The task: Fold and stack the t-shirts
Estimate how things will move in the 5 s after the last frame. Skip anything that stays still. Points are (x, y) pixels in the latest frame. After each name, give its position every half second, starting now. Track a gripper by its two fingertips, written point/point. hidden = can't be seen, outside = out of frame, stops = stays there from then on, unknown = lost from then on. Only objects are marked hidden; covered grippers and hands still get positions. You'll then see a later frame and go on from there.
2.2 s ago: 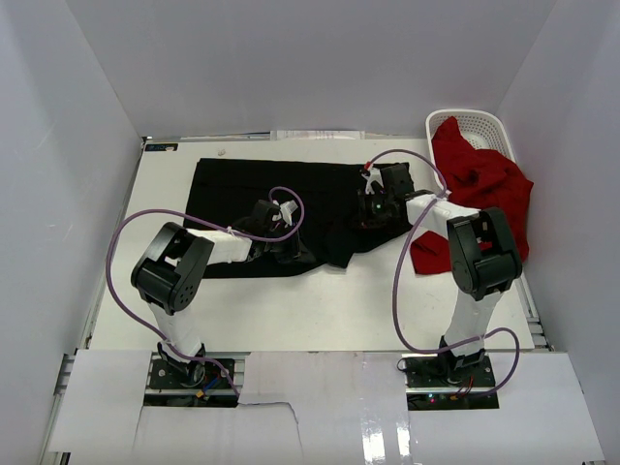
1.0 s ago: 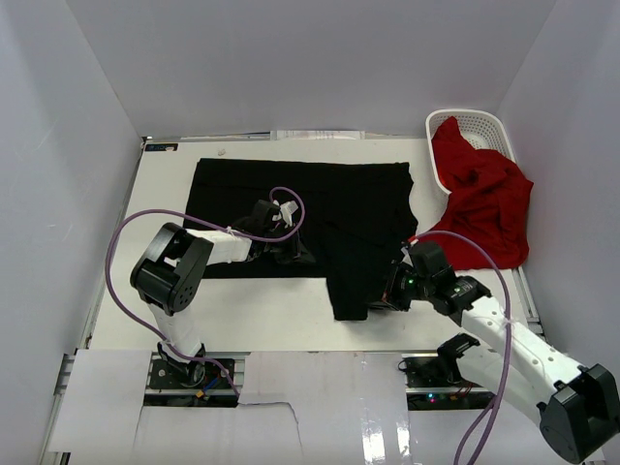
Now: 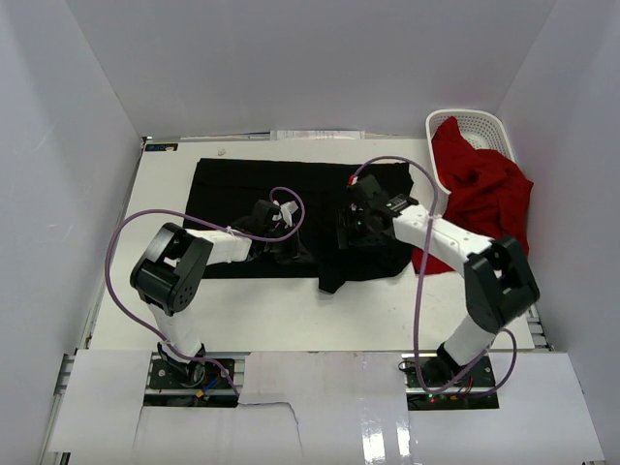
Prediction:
black t-shirt: (299, 221) (299, 221) (299, 221) (299, 221) (299, 221) (299, 221) (299, 221) (299, 221) (299, 221) (312, 237) (313, 242)
robot's right gripper: (339, 247)/(362, 245) (355, 273)/(368, 274) (345, 280)/(356, 285) (347, 276)/(354, 282) (341, 269)/(347, 276) (340, 267)/(344, 270) (338, 263)/(341, 266) (338, 263)/(338, 263) (353, 266)/(353, 266) (378, 303)/(378, 303) (381, 312)/(381, 312)

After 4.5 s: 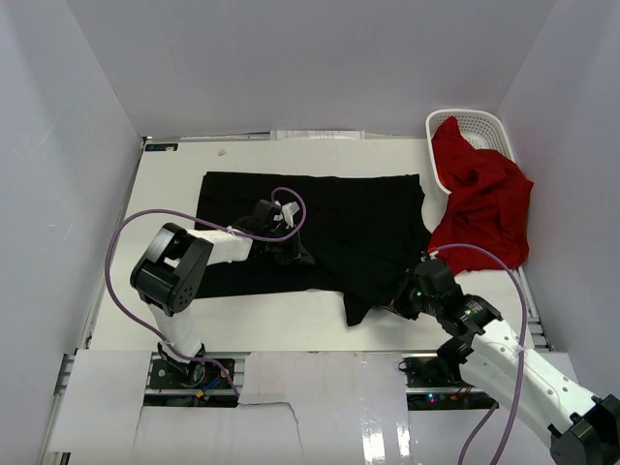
black t-shirt: (312, 237) (313, 241) (313, 244) (313, 244) (313, 244) (313, 244) (313, 244) (310, 242) (307, 244) (302, 248) (300, 249)
robot's left gripper: (310, 263)/(315, 262) (311, 264)/(316, 263) (334, 240)/(341, 239) (340, 263)/(346, 263) (341, 261)/(346, 261) (334, 255)/(338, 254) (331, 253)/(334, 251) (328, 246)/(331, 244) (321, 245)/(325, 243) (291, 260)/(302, 256) (211, 271)/(220, 260)
robot's right gripper: (377, 302)/(377, 302) (381, 311)/(381, 311) (378, 310)/(378, 310) (378, 311)/(378, 311) (378, 314)/(378, 314) (383, 318)/(383, 318) (390, 331)/(390, 331) (392, 323)/(392, 323) (398, 322)/(398, 322) (396, 328)/(396, 328) (394, 326)/(394, 326)

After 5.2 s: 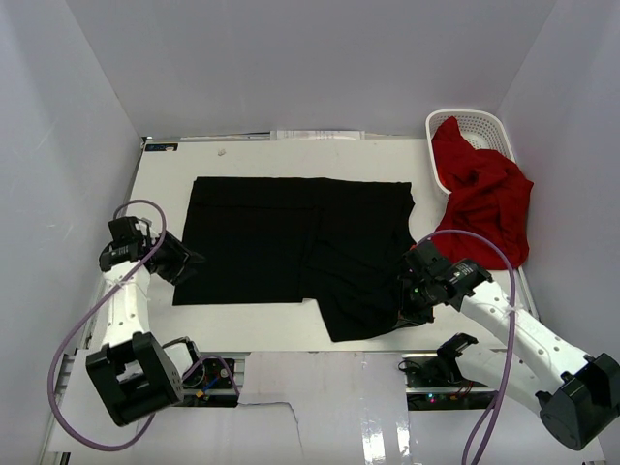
black t-shirt: (300, 249) (300, 249) (300, 249) (300, 249) (300, 249) (300, 249) (300, 248) (300, 246) (299, 244) (298, 241) (297, 235)
robot's left gripper: (196, 270)/(204, 258) (190, 305)/(195, 289) (179, 315)/(183, 292) (174, 312)/(175, 295) (176, 311)/(177, 299) (172, 301)/(172, 297) (171, 290)/(171, 290) (178, 288)/(178, 288) (177, 278)/(177, 278) (175, 274)/(175, 274) (172, 264)/(172, 264)
robot's right gripper: (393, 326)/(393, 326) (390, 323)/(390, 323) (385, 322)/(385, 322) (382, 322)/(382, 322) (381, 320)/(381, 320) (382, 320)/(382, 320) (382, 318)/(382, 318) (381, 301)/(381, 301) (381, 282)/(381, 282) (392, 261)/(392, 261) (403, 240)/(403, 240)

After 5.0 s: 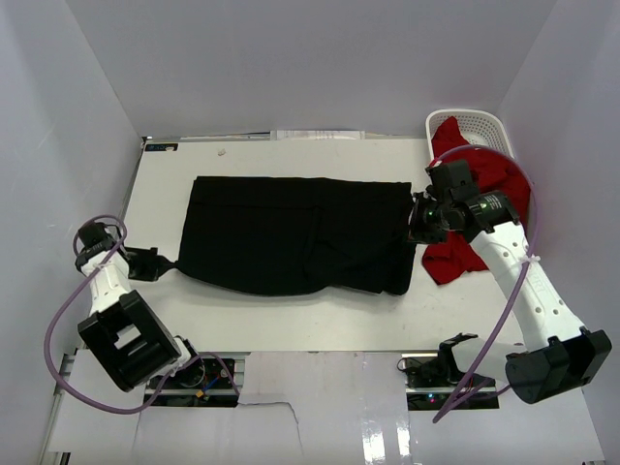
black t-shirt: (297, 234) (297, 229) (296, 225) (296, 223) (297, 221) stops
robot's left gripper: (172, 264)/(172, 264) (168, 255)/(168, 255) (160, 235)/(160, 235) (170, 218)/(170, 218) (166, 209)/(166, 209) (170, 196)/(170, 196) (179, 187)/(179, 187) (180, 190)/(180, 190) (182, 192)/(182, 192) (184, 189)/(184, 189) (184, 197)/(187, 181)
robot's right gripper: (405, 239)/(405, 239) (416, 241)/(416, 241) (413, 239)/(413, 239) (411, 226)/(411, 226) (415, 221)/(415, 221) (413, 214)/(413, 214) (415, 212)/(415, 212) (416, 210)/(416, 210) (416, 206)/(416, 206) (414, 205)/(414, 205) (405, 192)/(406, 192)

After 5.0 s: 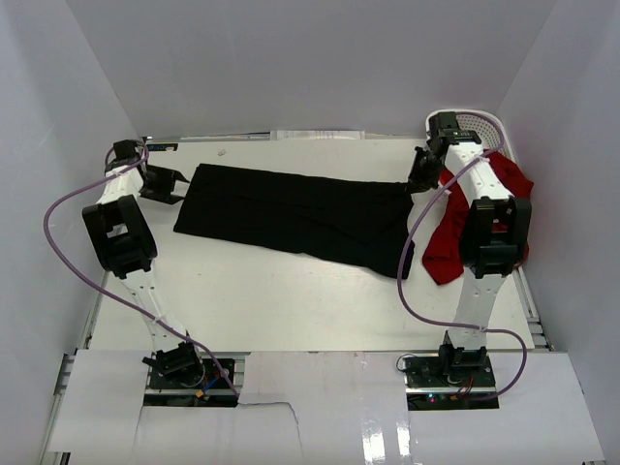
robot's left gripper: (184, 197)/(187, 182) (180, 180)/(183, 165) (237, 185)/(247, 175) (250, 221)/(261, 212) (250, 235)/(261, 226) (249, 235)/(260, 226) (247, 231)/(258, 222) (246, 231)/(257, 223) (246, 232)/(257, 223) (243, 225)/(254, 217) (213, 205)/(223, 195)
robot's right gripper: (406, 192)/(407, 192) (397, 185)/(403, 188) (367, 210)/(384, 209) (367, 236)/(383, 232) (356, 238)/(370, 234) (357, 241)/(365, 239) (361, 241)/(365, 240) (360, 224)/(360, 224) (338, 190)/(350, 187) (348, 196)/(371, 191) (378, 254)/(378, 254)

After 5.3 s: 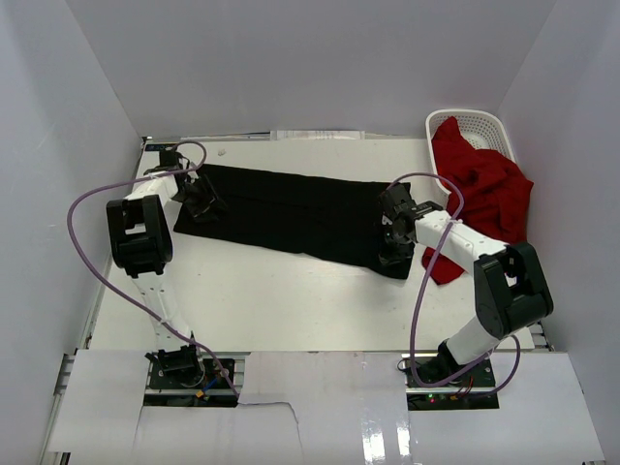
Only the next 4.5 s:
black t-shirt: (297, 217) (297, 217) (296, 214) (289, 205) (279, 199) stops
robot's left gripper: (217, 218)/(228, 208) (216, 218)/(227, 209) (215, 219)/(226, 209) (201, 233)/(213, 222) (209, 263)/(220, 250) (217, 293)/(228, 280) (195, 209)/(206, 196) (185, 190)/(185, 190) (163, 189)/(163, 189) (167, 197)/(167, 197)
robot's right gripper: (383, 264)/(383, 264) (399, 268)/(399, 268) (403, 264)/(403, 264) (401, 220)/(401, 220) (383, 191)/(383, 191) (381, 174)/(381, 174) stops

